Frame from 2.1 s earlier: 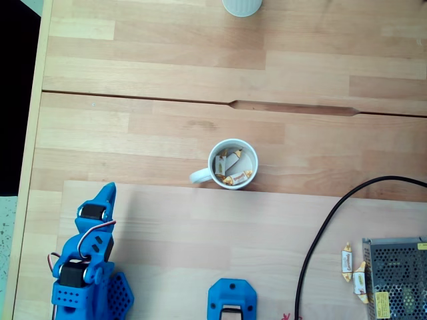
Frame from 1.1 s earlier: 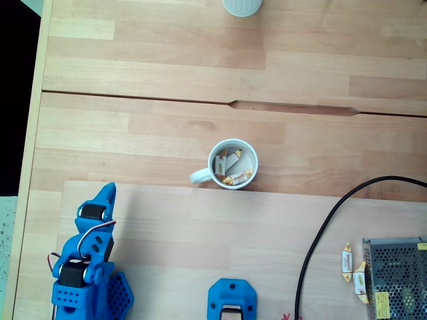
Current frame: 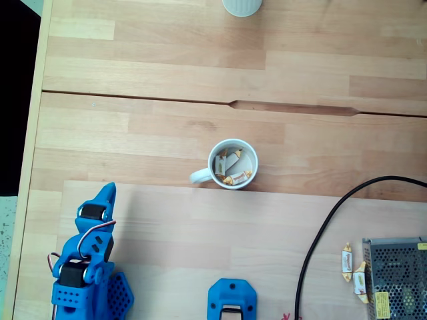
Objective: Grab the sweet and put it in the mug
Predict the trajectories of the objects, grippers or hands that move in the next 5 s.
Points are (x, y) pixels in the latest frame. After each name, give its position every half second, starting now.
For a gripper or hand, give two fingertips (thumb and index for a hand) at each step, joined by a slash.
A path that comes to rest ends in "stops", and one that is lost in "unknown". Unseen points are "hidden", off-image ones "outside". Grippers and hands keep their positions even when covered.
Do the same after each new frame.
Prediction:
gripper: (116, 187)/(116, 186) (116, 187)/(116, 186) (116, 187)/(116, 186) (116, 187)/(116, 186) (116, 187)/(116, 186) (116, 187)/(116, 186) (116, 187)/(116, 186) (115, 186)/(115, 185) (106, 179)/(106, 179) (90, 179)/(90, 178) (88, 179)/(88, 179)

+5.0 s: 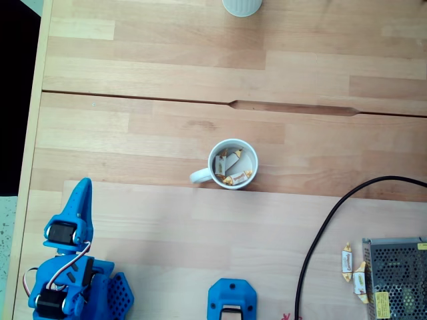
gripper: (88, 179)/(88, 179) (88, 179)/(88, 179) (94, 184)/(94, 184) (108, 187)/(107, 186) (132, 194)/(131, 193) (138, 197)/(138, 196) (138, 197)/(138, 196) (141, 200)/(141, 200) stops

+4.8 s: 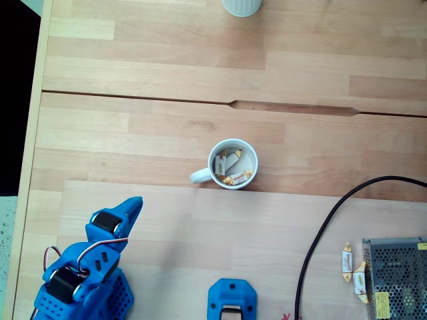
white and gold wrapped sweet: (347, 262) (347, 262) (328, 252) (188, 155) (145, 138) (143, 141) stops
human hand: outside outside (332, 259)/(321, 251) (189, 152)/(180, 157) (137, 71)/(122, 74) outside outside outside outside outside outside
gripper: (141, 200)/(141, 200) (141, 200)/(141, 200) (141, 200)/(141, 200) (141, 200)/(141, 200) (141, 200)/(141, 200) (141, 201)/(141, 200) (143, 203)/(143, 203) (146, 194)/(146, 193) stops

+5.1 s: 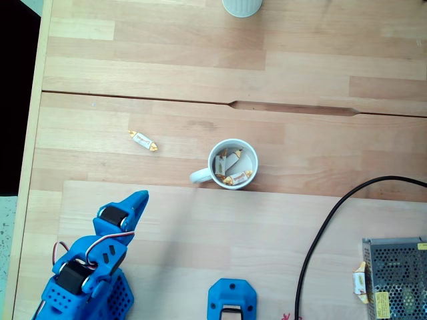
gripper: (147, 194)/(147, 193) (147, 194)/(147, 194) (147, 198)/(147, 197) (150, 198)/(150, 178) (155, 203)/(156, 177) (154, 203)/(156, 178) (155, 203)/(155, 196) (155, 203)/(155, 200) (165, 189)/(165, 185) (161, 181)/(161, 176) (141, 169)/(140, 165)

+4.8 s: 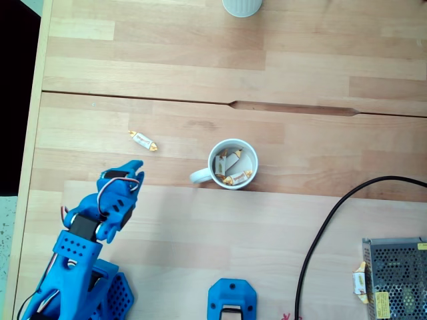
gripper: (143, 172)/(143, 167) (144, 168)/(143, 163) (151, 146)/(151, 141) (169, 150)/(169, 145) (158, 150)/(158, 145) (151, 148)/(151, 143) (151, 152)/(151, 143) (152, 151)/(152, 136) (153, 150)/(152, 135) (151, 161)/(151, 146) (152, 157)/(152, 143)

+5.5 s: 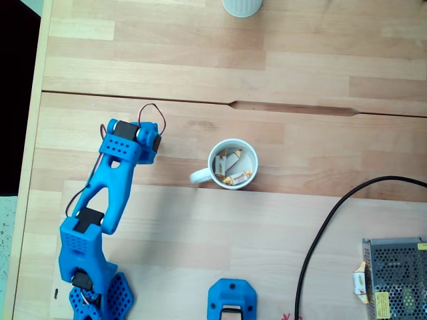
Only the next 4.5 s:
gripper: (154, 153)/(154, 138) (154, 152)/(155, 137) (154, 152)/(154, 148) (154, 152)/(155, 140) (154, 156)/(154, 143) (154, 156)/(154, 143) (154, 157)/(154, 144) (141, 153)/(140, 141) (141, 152)/(140, 139) (151, 155)/(151, 142)

